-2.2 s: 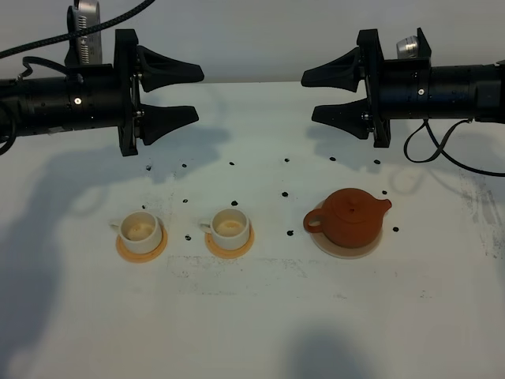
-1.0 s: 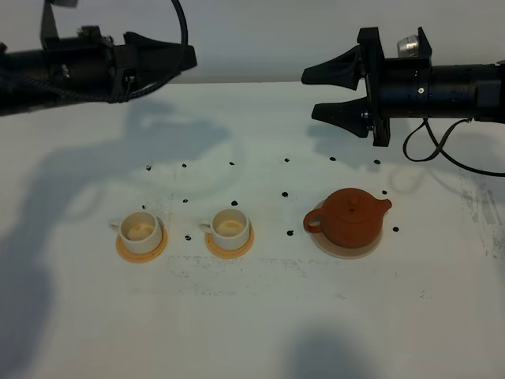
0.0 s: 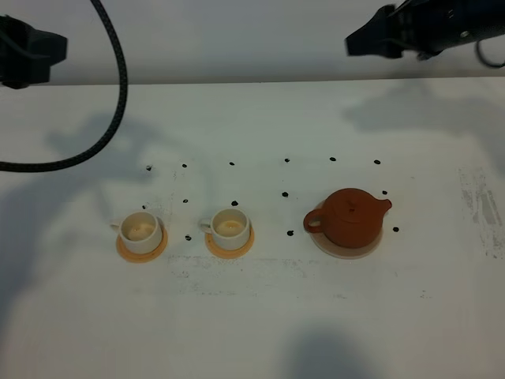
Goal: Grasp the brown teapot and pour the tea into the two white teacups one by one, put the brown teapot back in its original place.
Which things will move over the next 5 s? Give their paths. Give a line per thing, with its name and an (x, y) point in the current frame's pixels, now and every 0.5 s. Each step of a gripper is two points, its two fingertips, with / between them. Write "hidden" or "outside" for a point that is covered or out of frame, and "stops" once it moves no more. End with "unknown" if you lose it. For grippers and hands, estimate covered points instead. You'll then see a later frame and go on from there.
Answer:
left gripper: (66, 44)/(65, 54) (9, 95)/(9, 107) outside outside outside outside outside outside outside outside outside
right gripper: (346, 46)/(353, 47) (423, 6)/(448, 14) (437, 3)/(463, 11) (440, 1)/(469, 8) (438, 1)/(466, 8) (405, 15)/(432, 21) (334, 58)/(360, 61) (297, 95)/(323, 95) (270, 130)/(293, 129) (257, 165)/(280, 162) (270, 200)/(289, 195)

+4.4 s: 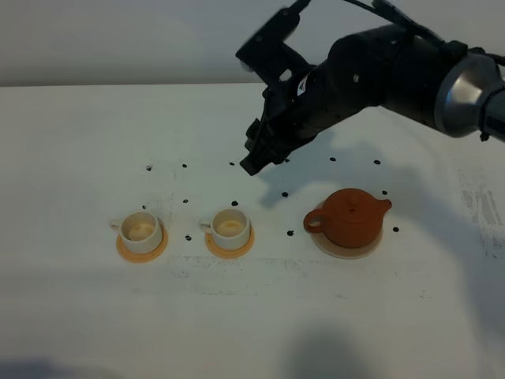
right gripper: (256, 161)/(279, 158) (269, 195)/(288, 191) (281, 225)/(297, 220) (290, 233)/(304, 228) (294, 236)/(308, 233) (296, 240)/(310, 236) (298, 243)/(312, 239) (298, 246)/(312, 241) (297, 248)/(311, 244) (297, 250)/(311, 246) (296, 254)/(311, 249)

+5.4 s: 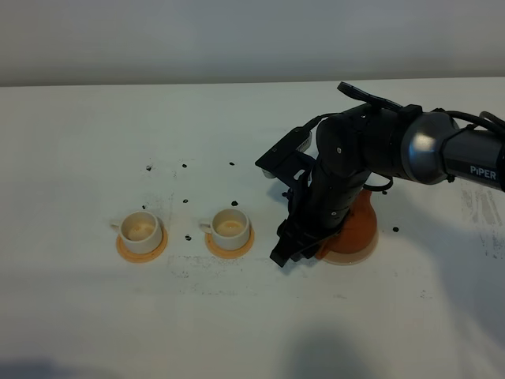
right gripper: (296, 258)/(312, 253) (307, 270)/(323, 266) (315, 277)/(331, 274) (322, 281)/(338, 278) (334, 287)/(350, 284) (341, 286)/(358, 281) (349, 276)/(372, 270) (358, 266)/(385, 259) (363, 259)/(393, 250) (361, 261)/(391, 251) (359, 263)/(388, 254)

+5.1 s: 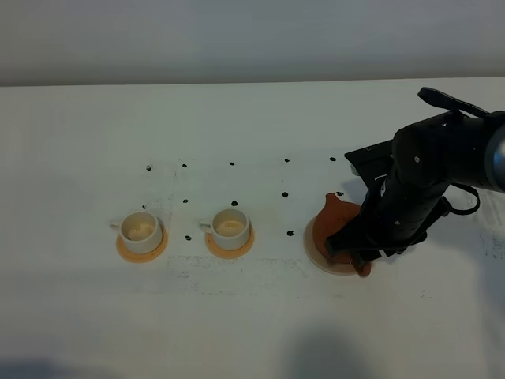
brown teapot: (344, 232) (346, 232) (347, 230) (348, 227) (346, 222) (331, 216) (299, 204) (286, 194) (279, 213) (276, 215) (279, 219)
right gripper: (359, 263)/(387, 254) (365, 264)/(376, 259) (367, 261)/(377, 256) (369, 257)/(378, 252) (369, 252)/(378, 247) (354, 246)/(363, 240) (323, 234)/(332, 227) (312, 222)/(321, 215) (309, 235)/(317, 227) (310, 233)/(316, 225) (314, 232)/(319, 223)

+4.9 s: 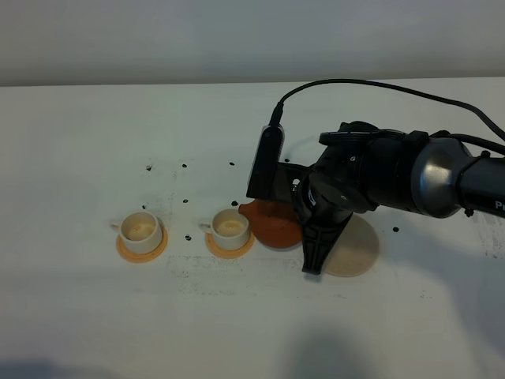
brown teapot: (279, 220) (279, 217) (278, 212) (277, 207) (277, 201) (277, 198) (276, 196) (274, 192) (272, 189) (270, 185) (269, 184)
right gripper: (314, 233)/(319, 224) (315, 226)/(318, 217) (316, 218)/(317, 210) (316, 209)/(315, 200) (316, 200)/(314, 192) (316, 195)/(313, 186) (314, 190)/(311, 181) (312, 183)/(308, 175) (309, 177)/(304, 169) (306, 171)/(301, 163) (305, 169)/(299, 162)

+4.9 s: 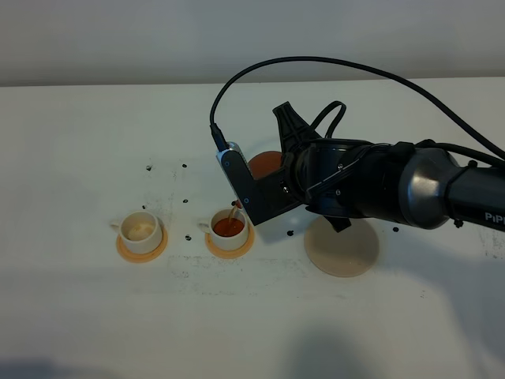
brown teapot: (270, 184) (266, 184) (265, 182) (264, 189) (262, 196) (260, 189) (259, 180) (268, 186) (255, 187) (211, 176) (189, 177)
right gripper: (305, 169)/(300, 162) (301, 167)/(295, 160) (299, 166)/(294, 159) (300, 178)/(295, 170) (301, 189)/(296, 181) (297, 193)/(297, 185) (294, 196)/(299, 188) (300, 204)/(305, 196) (289, 201)/(294, 193) (250, 184)/(253, 176) (230, 179)/(230, 171)

